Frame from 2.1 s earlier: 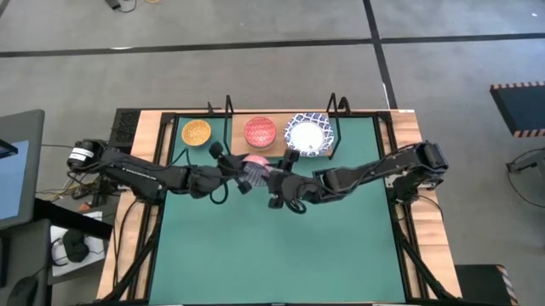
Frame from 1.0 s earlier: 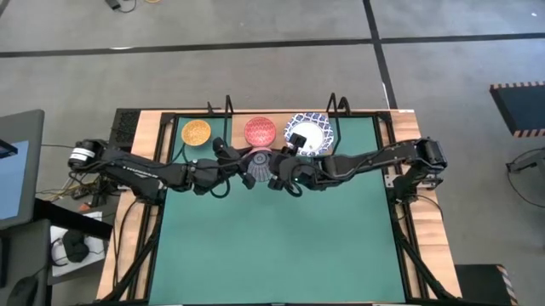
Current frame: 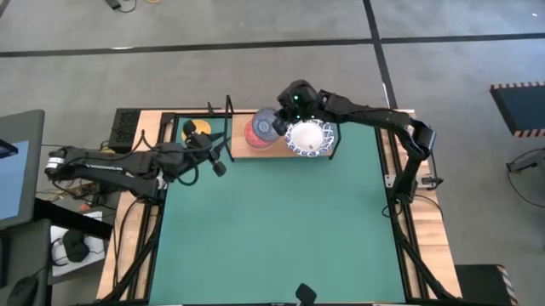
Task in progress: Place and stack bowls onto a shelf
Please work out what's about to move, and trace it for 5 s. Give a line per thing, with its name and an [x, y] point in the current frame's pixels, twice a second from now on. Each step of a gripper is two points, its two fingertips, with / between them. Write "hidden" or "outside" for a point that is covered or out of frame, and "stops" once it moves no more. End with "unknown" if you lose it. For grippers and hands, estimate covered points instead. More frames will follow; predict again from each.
yellow patterned bowl: [196, 133] hidden hidden hidden hidden [196, 133] [196, 133] [192, 138] hidden [218, 194] [231, 199]
robot's left gripper: [226, 132]/[229, 137] [219, 122]/[223, 125] [222, 124]/[225, 127] [212, 122]/[219, 127] [210, 125]/[218, 130] [202, 132]/[208, 139] [198, 139]/[204, 146] [199, 146]/[201, 149] [203, 165]/[203, 165] [205, 195]/[204, 195] [223, 219]/[222, 219]
robot's right gripper: [274, 112]/[275, 111] [271, 118]/[272, 117] [269, 122]/[270, 120] [265, 123]/[271, 116] [275, 136]/[282, 125] [293, 147]/[301, 136] [293, 147]/[300, 135] [292, 149]/[300, 137] [293, 152]/[300, 140] [293, 173]/[299, 161] [278, 192]/[283, 180]

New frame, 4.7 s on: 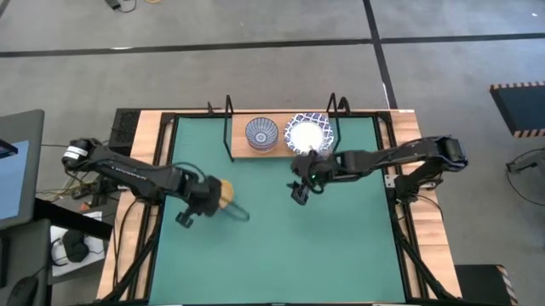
yellow patterned bowl: [218, 194] [240, 203] [262, 212] [267, 214] [265, 214] [272, 211] [269, 212] [273, 212] [269, 193] [262, 156] [265, 134]
robot's left gripper: [209, 207]/[208, 208] [234, 217]/[233, 217] [252, 219]/[251, 219] [258, 218]/[251, 221] [243, 203]/[236, 209] [239, 157]/[240, 160] [233, 146]/[234, 147] [227, 137]/[227, 137] [219, 134]/[219, 134] stops
robot's right gripper: [289, 184]/[294, 172] [276, 194]/[281, 182] [276, 197]/[280, 185] [279, 204]/[282, 193] [275, 208]/[278, 197] [278, 202]/[280, 196] [276, 204]/[278, 199] [279, 199]/[279, 199] [275, 181]/[275, 181] [266, 132]/[266, 132] [277, 117]/[277, 116]

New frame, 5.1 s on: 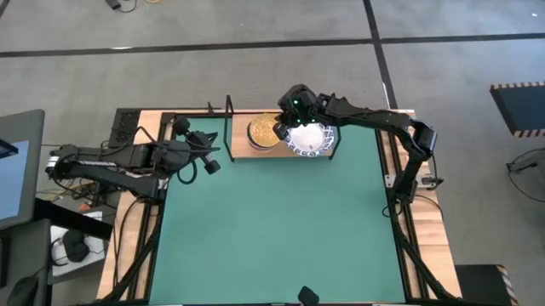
robot's left gripper: [217, 132]/[217, 132] [218, 133]/[218, 133] [225, 135]/[225, 135] [225, 140]/[225, 140] [228, 163]/[228, 163] [206, 161]/[206, 161] [204, 164]/[204, 164] [201, 165]/[201, 165] [206, 167]/[206, 167] stops
robot's right gripper: [276, 118]/[276, 117] [270, 122]/[275, 116] [269, 118]/[276, 110] [286, 143]/[289, 134] [311, 182]/[311, 175] [323, 183]/[323, 177] [330, 186]/[330, 180] [334, 187]/[333, 182] [341, 180]/[341, 175] stops

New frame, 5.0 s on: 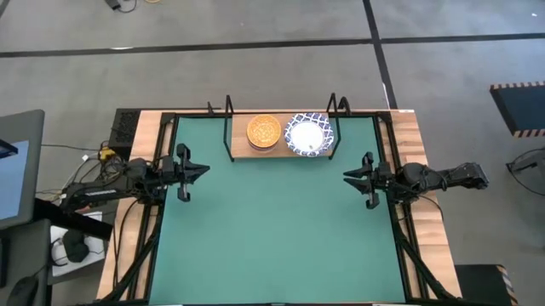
robot's left gripper: [209, 168]/[209, 168] [210, 172]/[210, 172] [214, 178]/[214, 178] [214, 178]/[214, 178] [213, 188]/[213, 188] stops

